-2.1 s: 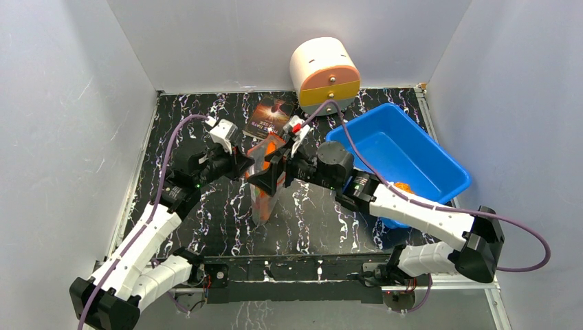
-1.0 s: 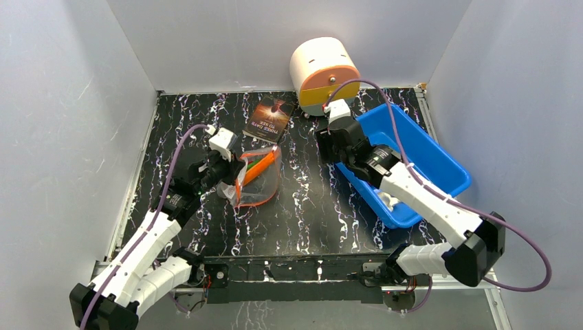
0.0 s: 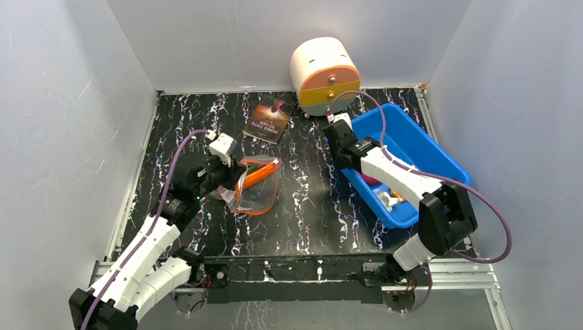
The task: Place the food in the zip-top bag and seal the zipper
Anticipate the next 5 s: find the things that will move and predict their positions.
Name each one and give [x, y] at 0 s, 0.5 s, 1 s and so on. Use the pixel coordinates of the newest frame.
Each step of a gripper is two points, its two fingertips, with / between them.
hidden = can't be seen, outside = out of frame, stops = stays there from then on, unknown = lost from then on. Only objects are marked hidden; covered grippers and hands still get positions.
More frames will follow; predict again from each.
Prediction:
blue plastic bin: [400, 164] [394, 167] [386, 165] stops
purple toy sweet potato: [371, 177] [365, 173] [361, 164] [360, 162] [360, 161] [360, 161] [363, 163] [370, 169] [372, 170] [372, 170] [373, 163]
white toy mushroom: [388, 200] [373, 201] [355, 189] stops
orange toy fried chicken piece: [398, 193] [393, 197] [379, 194] stops
robot's right gripper: [341, 163]/[347, 161] [341, 148]/[346, 149] [343, 129]/[348, 130] [336, 117]/[356, 117] [370, 116]/[382, 114] [360, 137]/[374, 135] [349, 160]/[362, 157] [356, 160]/[363, 159] [355, 162]/[371, 160] [362, 168]/[372, 166] [364, 153]/[374, 151]

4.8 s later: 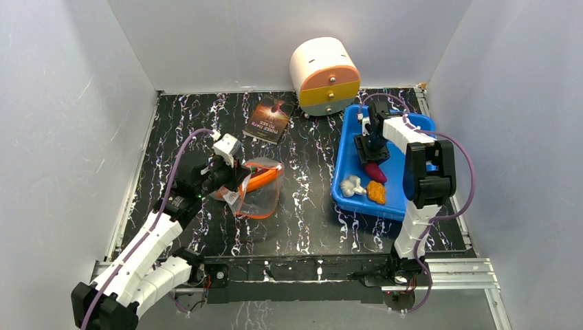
clear zip-top bag with orange zipper: [252, 187] [252, 187] [251, 185] [258, 182] [260, 183] [261, 184] [261, 184] [261, 185] [259, 180] [258, 179] [254, 174]
orange toy carrot: [254, 181] [254, 181] [256, 181] [260, 182] [263, 187] [264, 189] [264, 190] [263, 190] [262, 183] [262, 182] [257, 179]
green toy chili pepper: [250, 173] [250, 173] [250, 172] [255, 175] [259, 179] [258, 183] [256, 187] [253, 192] [251, 193] [250, 193] [245, 192]
purple toy sweet potato: [373, 170] [373, 149] [347, 136] [308, 147] [290, 169] [275, 179] [271, 175] [250, 190] [244, 192] [242, 191] [238, 191]
robot's left gripper: [250, 169]/[250, 169] [249, 168]/[249, 168] [252, 162]/[252, 162] [255, 159]/[255, 159] [259, 160]/[259, 160] [260, 162]/[260, 162] [261, 163]/[261, 163] [259, 163]/[259, 163] [252, 161]/[252, 161] [248, 162]/[248, 162] [240, 151]/[240, 151]
robot's right gripper: [363, 167]/[373, 165] [360, 138]/[371, 135] [327, 127]/[337, 122] [298, 156]/[303, 144] [280, 180]/[279, 166] [268, 189]/[266, 175] [264, 184]/[262, 170] [269, 186]/[265, 165] [276, 175]/[281, 155] [298, 153]/[315, 145] [329, 156]/[346, 154]

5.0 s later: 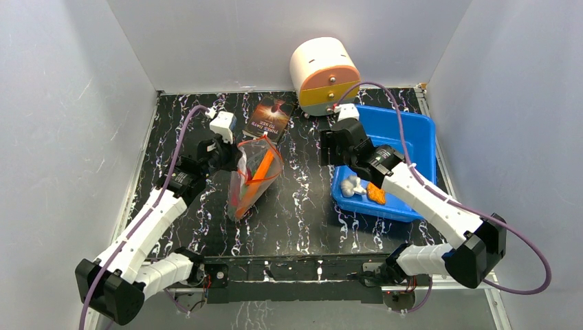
clear zip-top bag with orange zipper: [253, 174] [253, 170] [252, 170] [251, 170] [252, 171] [255, 175] [258, 179] stops
orange toy carrot: [257, 179] [257, 175] [255, 172] [254, 171] [255, 172] [259, 177] [261, 182] [263, 186] stops
white toy mushroom: [353, 187] [353, 187] [353, 187] [353, 187] [354, 184] [355, 166] [339, 151] [303, 150] [277, 162] [268, 170] [265, 174]
robot's left gripper: [241, 152]/[241, 152] [238, 148]/[238, 148] [238, 148]/[238, 148] [242, 149]/[242, 149] [243, 151]/[243, 151] [253, 159]/[253, 159] [256, 161]/[256, 161] [260, 162]/[260, 162] stops
robot's right gripper: [323, 155]/[340, 152] [359, 157]/[374, 161] [354, 178]/[365, 179] [352, 184]/[359, 185] [359, 180]/[360, 180] [366, 156]/[368, 156] [343, 145]/[344, 145] [297, 150]/[298, 150] [277, 163]/[278, 163] [273, 170]/[275, 170] [265, 172]/[274, 171]

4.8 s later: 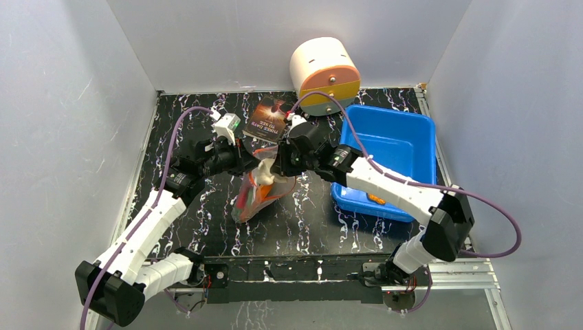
orange toy carrot: [263, 189] [264, 184] [265, 180] [265, 180] [265, 180] [264, 180] [262, 180] [262, 180] [261, 179] stops
white toy mushroom: [266, 171] [264, 178] [261, 184] [261, 184] [261, 184] [261, 183] [261, 182] [261, 181] [260, 180] [257, 179] [254, 179]
robot's left gripper: [261, 161]/[261, 161] [261, 160]/[261, 160] [258, 160]/[258, 160] [258, 159]/[258, 159] [258, 159]/[258, 159] [254, 159]/[254, 159] [247, 158]/[247, 158] [249, 155]/[249, 155] stops
robot's right gripper: [272, 170]/[274, 170] [263, 170]/[274, 168] [284, 160]/[296, 155] [327, 164]/[341, 160] [354, 178]/[371, 176] [357, 188]/[377, 188] [362, 190]/[382, 190] [369, 181]/[387, 182] [365, 188]/[390, 193] [365, 190]/[384, 195] [368, 188]/[383, 192]

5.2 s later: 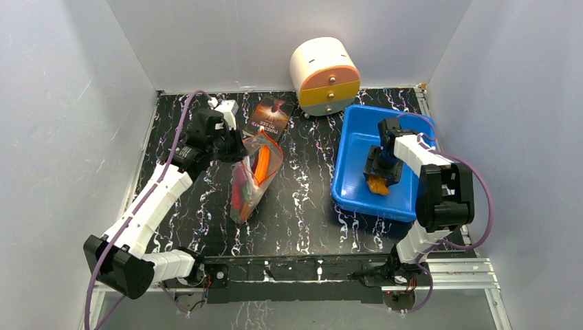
clear zip-top bag with orange zipper: [254, 174] [261, 166] [266, 160] [268, 161] [271, 160] [271, 159] stops
blue plastic bin: [383, 164] [383, 164] [383, 164] [383, 164] [383, 164] [383, 164] [383, 163] [383, 163] [402, 168] [407, 165] [397, 161]
orange toy carrot: [258, 176] [265, 166] [271, 159] [273, 161] [275, 159] stops
purple toy sweet potato: [238, 193] [247, 175] [255, 162] [258, 162] [262, 158] stops
white toy mushroom: [253, 179] [258, 174] [262, 171] [265, 171] [268, 170] [267, 170] stops
orange toy fried chicken piece: [377, 184] [351, 159] [320, 137] [281, 135] [276, 160] [276, 163] [275, 166] stops
robot's left gripper: [247, 152]/[247, 152] [251, 147]/[251, 147] [257, 140]/[257, 140] [262, 139]/[262, 139] [263, 137]/[263, 137] [264, 136]/[264, 136] [262, 137]/[262, 137] stops
robot's right gripper: [369, 180]/[383, 185] [365, 147]/[379, 152] [307, 131]/[321, 133] [268, 129]/[280, 129] [270, 138]/[289, 136] [308, 130]/[325, 131] [327, 146]/[343, 147] [337, 156]/[342, 156] [357, 173]/[361, 172] [365, 159]/[368, 158] [356, 178]/[358, 176]

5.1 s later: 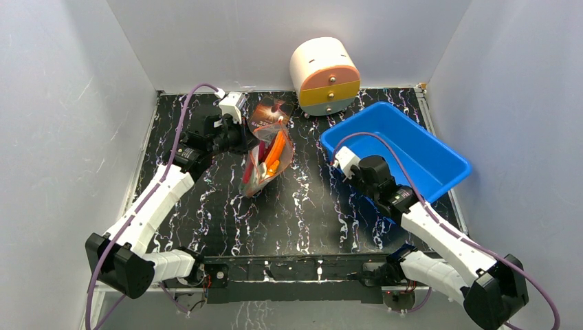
clear zip-top bag with orange zipper: [267, 158] [267, 158] [267, 159] [271, 162] [278, 174] [278, 176] [276, 172] [274, 167] stops
orange toy carrot: [273, 155] [273, 155] [274, 155] [278, 159] [289, 177] [288, 180] [287, 177] stops
purple toy sweet potato: [258, 157] [258, 157] [260, 156] [266, 158] [284, 165] stops
white toy mushroom: [262, 170] [262, 170] [263, 170] [264, 174] [265, 187] [266, 188] hidden hidden hidden hidden hidden
orange toy fried chicken piece: [272, 168] [272, 168] [273, 168] [273, 174] [274, 190] [273, 192] [269, 186] [264, 180] stops
robot's left gripper: [259, 140]/[259, 140] [259, 139]/[259, 139] [259, 139]/[259, 139] [260, 140]/[260, 140] [270, 149]/[270, 149] [274, 160]/[274, 160] [278, 159]/[278, 159] [278, 137]/[282, 144] [290, 135]/[292, 143] [298, 145]/[298, 151] [302, 151]/[302, 152]
robot's right gripper: [357, 178]/[359, 175] [356, 188]/[360, 183] [368, 183]/[373, 179] [355, 165]/[369, 157] [331, 162]/[338, 149] [316, 172]/[318, 157] [304, 164]/[304, 162] [300, 156]/[300, 156] [297, 155]/[297, 155] stops

